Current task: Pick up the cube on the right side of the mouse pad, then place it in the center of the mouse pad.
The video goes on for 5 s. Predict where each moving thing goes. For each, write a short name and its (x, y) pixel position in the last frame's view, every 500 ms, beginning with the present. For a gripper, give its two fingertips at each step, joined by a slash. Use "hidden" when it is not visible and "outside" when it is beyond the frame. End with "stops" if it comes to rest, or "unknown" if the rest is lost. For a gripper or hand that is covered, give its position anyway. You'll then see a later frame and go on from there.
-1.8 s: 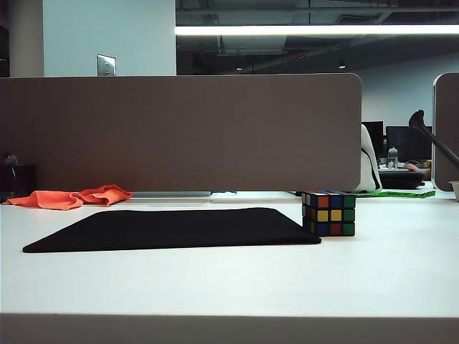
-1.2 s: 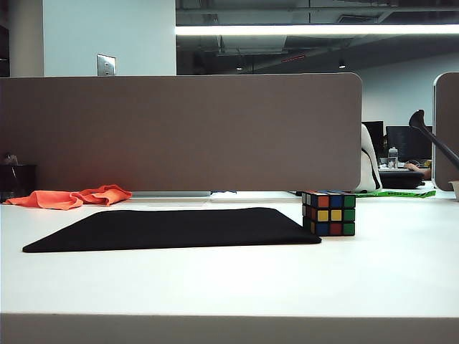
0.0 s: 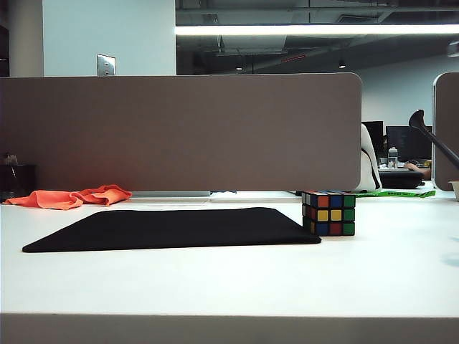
Rubik's cube: (328, 214) (328, 214) (328, 214) (328, 214) (328, 214) (328, 214) (328, 214) (328, 214) (329, 213) (302, 191) (258, 157)
robot's right gripper: (450, 50)/(453, 50) (379, 109)/(381, 109) (342, 135)/(344, 135) (321, 129)/(349, 131) (302, 174)/(350, 177) (300, 181)/(350, 187) (303, 206)/(355, 211) (300, 218)/(352, 225) (305, 217)/(343, 222) (301, 212)/(338, 217) (232, 156)/(266, 164)

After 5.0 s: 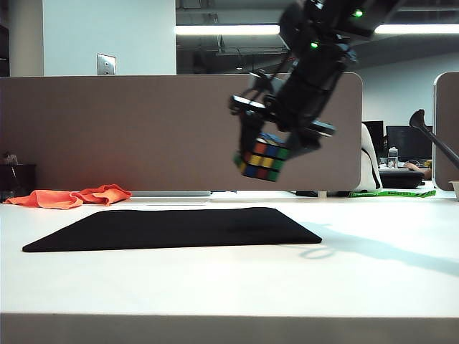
Rubik's cube: (261, 157) (202, 162) (180, 173) (189, 188) (192, 198) (190, 205) (185, 207) stops
robot's right gripper: (237, 157)/(270, 165) (166, 165)/(201, 175) (152, 179)/(190, 187) (174, 187)/(209, 193) (170, 197)/(205, 204) (168, 207)/(205, 215) (174, 136)/(208, 141) (273, 84)/(275, 84) (312, 66)/(314, 66) (321, 29)/(322, 28) outside

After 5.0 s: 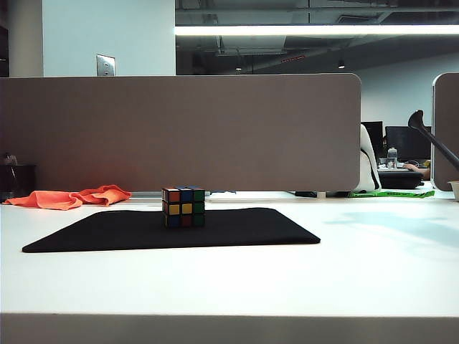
robot's right gripper: outside outside outside (397, 3)/(399, 3) outside outside outside outside outside outside outside

